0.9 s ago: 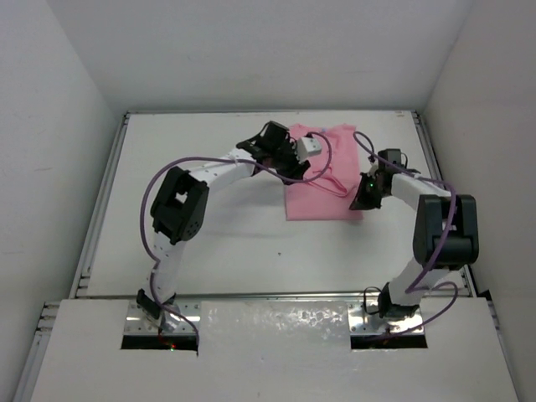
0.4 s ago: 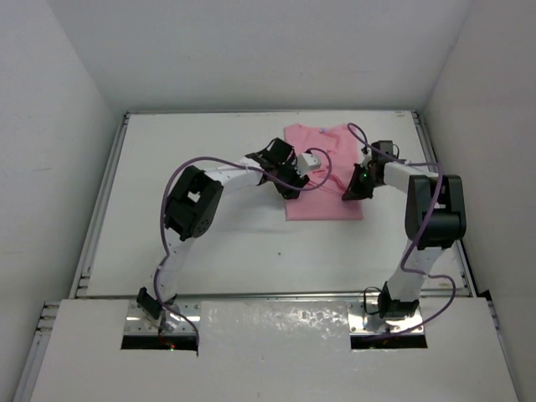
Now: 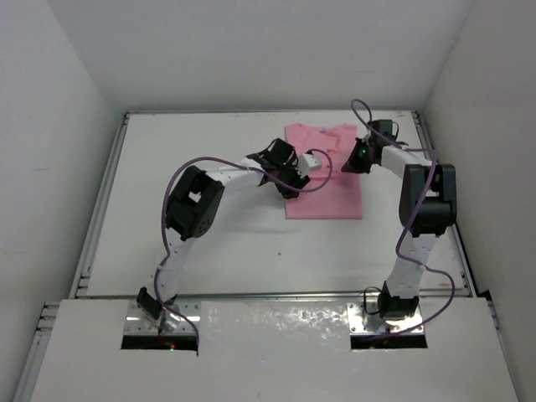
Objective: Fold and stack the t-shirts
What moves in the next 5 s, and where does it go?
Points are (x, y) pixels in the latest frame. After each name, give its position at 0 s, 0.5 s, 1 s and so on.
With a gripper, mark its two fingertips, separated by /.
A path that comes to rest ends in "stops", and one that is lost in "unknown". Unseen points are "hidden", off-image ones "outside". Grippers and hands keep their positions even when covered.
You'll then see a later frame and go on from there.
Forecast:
pink t-shirt: (323, 173) (323, 173) (323, 173) (324, 173) (325, 171) (325, 170) (325, 193) (309, 228) (300, 238) (301, 231) (304, 224)
robot's left gripper: (293, 188)/(298, 196) (294, 187)/(298, 196) (294, 186)/(293, 200) (295, 207)/(292, 221) (293, 205)/(292, 210) (290, 206)/(290, 208) (281, 219)/(281, 220) (264, 253)/(263, 255) (260, 216)/(260, 218) (266, 199)/(267, 201) (271, 195)/(272, 196)
robot's right gripper: (343, 169)/(344, 169) (356, 147)/(359, 148) (356, 198)/(369, 202) (353, 212)/(364, 217) (355, 208)/(360, 211) (355, 212)/(355, 213) (352, 239)/(352, 239) (347, 265)/(348, 266) (339, 231)/(340, 231) (340, 210)/(341, 210) (340, 201)/(341, 201)

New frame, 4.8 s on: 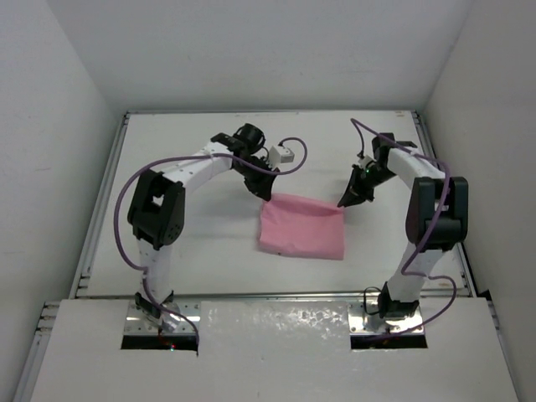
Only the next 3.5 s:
pink t-shirt: (302, 227) (305, 220) (307, 218) stops
robot's left gripper: (269, 198)/(270, 200) (269, 190)/(274, 196) (248, 158)/(261, 165) (276, 190)/(283, 195) (263, 189)/(271, 195) (254, 169)/(266, 176) (173, 142)/(190, 142) (167, 168)/(183, 167)
robot's right gripper: (340, 206)/(340, 206) (338, 196)/(345, 201) (361, 166)/(366, 168) (340, 197)/(341, 197) (342, 191)/(342, 191) (365, 163)/(380, 171) (402, 201)/(424, 218) (403, 200)/(427, 216)

